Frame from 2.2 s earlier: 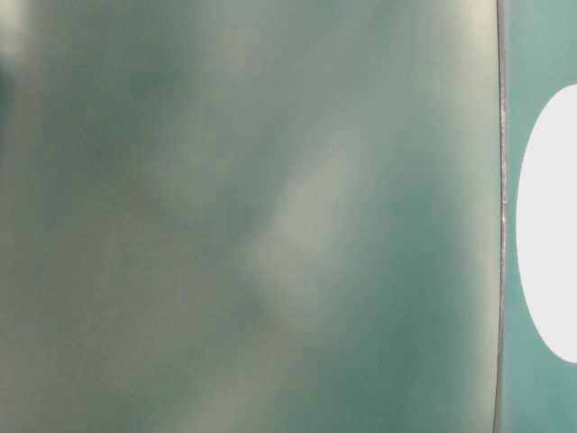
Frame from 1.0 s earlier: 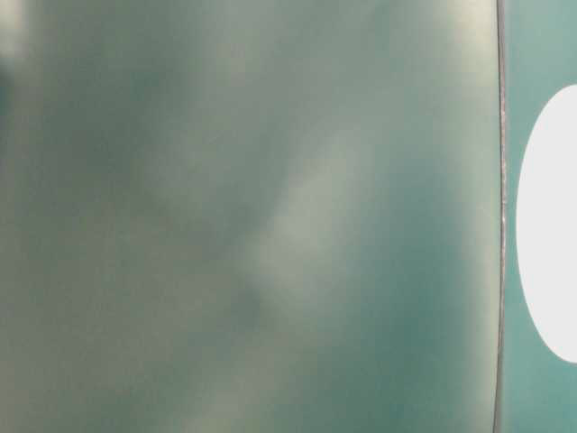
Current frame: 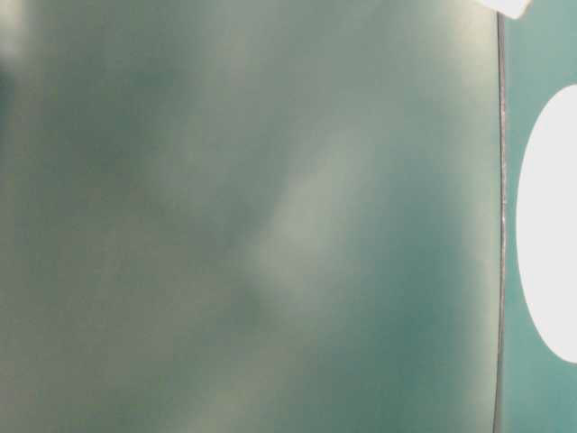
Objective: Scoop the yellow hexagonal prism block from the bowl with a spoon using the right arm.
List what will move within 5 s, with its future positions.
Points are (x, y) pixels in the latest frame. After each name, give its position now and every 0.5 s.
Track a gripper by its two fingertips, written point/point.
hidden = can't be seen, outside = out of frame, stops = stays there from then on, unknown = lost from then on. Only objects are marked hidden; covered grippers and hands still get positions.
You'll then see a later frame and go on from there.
robot's right gripper: outside outside outside outside outside outside outside/(541, 143) (545, 53)/(529, 89) outside outside outside

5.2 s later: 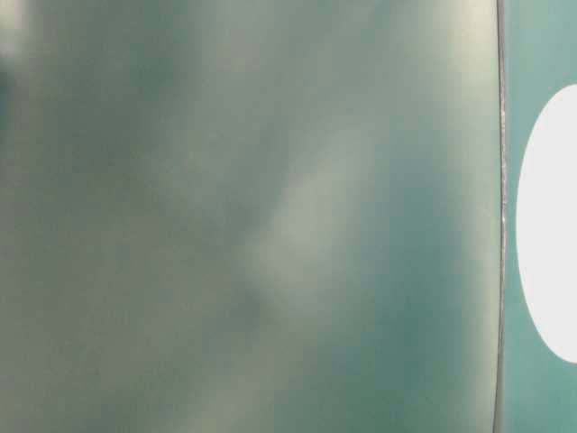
red plastic spoon: hidden hidden hidden hidden hidden hidden hidden hidden hidden (505, 73) (474, 93)
robot's right gripper: outside outside outside outside outside outside outside outside outside outside/(419, 10) (381, 38)/(391, 54)

